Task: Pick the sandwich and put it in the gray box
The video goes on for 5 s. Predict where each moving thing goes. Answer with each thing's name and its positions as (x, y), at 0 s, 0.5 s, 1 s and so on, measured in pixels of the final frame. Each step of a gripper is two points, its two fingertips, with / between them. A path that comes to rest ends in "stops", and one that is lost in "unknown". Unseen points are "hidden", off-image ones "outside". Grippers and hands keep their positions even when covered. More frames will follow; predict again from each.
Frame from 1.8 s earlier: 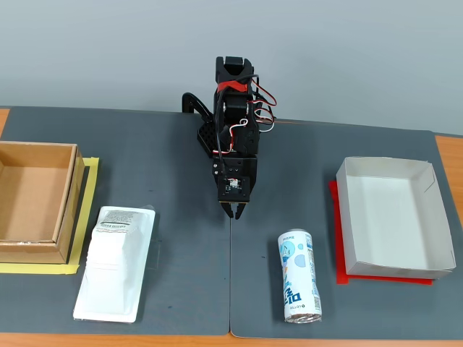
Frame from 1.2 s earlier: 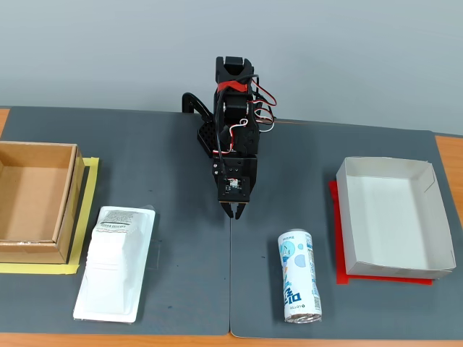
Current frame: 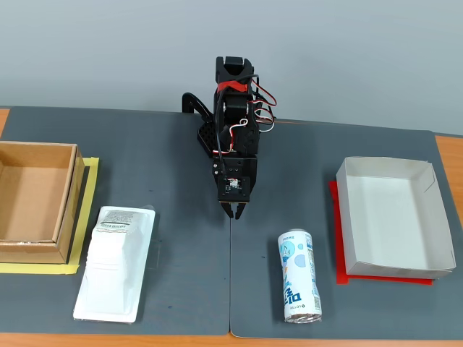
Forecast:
gripper: (233, 219)/(232, 219) (232, 219)/(232, 219) (233, 218)/(233, 218) (231, 210)/(231, 210) (176, 176)/(176, 176) (143, 182)/(122, 173) (138, 211)/(86, 199) (139, 232)/(83, 225) (144, 242)/(90, 238) (144, 244)/(91, 241) (132, 246)/(80, 240)

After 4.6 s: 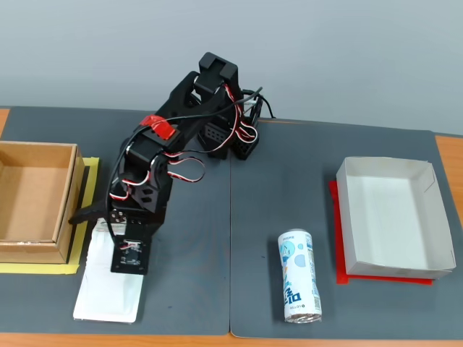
white packaged sandwich: (114, 264) (114, 264) (114, 264) (114, 264) (115, 263) (116, 262) (116, 262) (126, 266) (136, 270) (248, 230) (360, 191)
gripper: (140, 242)/(88, 238) (132, 246)/(79, 240) (139, 251)/(88, 248) (141, 258)/(90, 256) (141, 259)/(99, 258) (139, 259)/(116, 258) (139, 260)/(117, 259) (148, 252)/(126, 251) (160, 246)/(137, 246) (249, 230)/(229, 235) (356, 166)/(351, 177)

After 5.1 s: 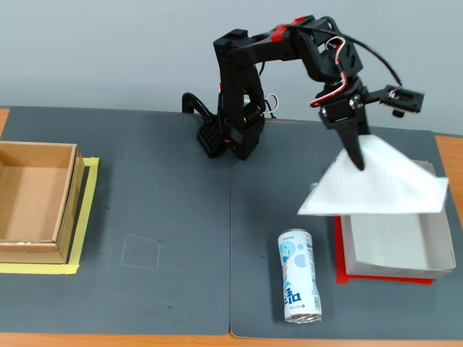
white packaged sandwich: (374, 181) (418, 158) (419, 185) (423, 198) (417, 202) (392, 221) (386, 222) stops
gripper: (368, 156)/(365, 167) (414, 127)/(410, 141) (416, 155)/(404, 171) (420, 162)/(406, 177) (420, 162)/(405, 177) (419, 161)/(394, 188) (371, 169)/(354, 182) (255, 195)/(255, 195) (236, 210)/(236, 210) (223, 219)/(223, 219) (222, 220)/(222, 220)

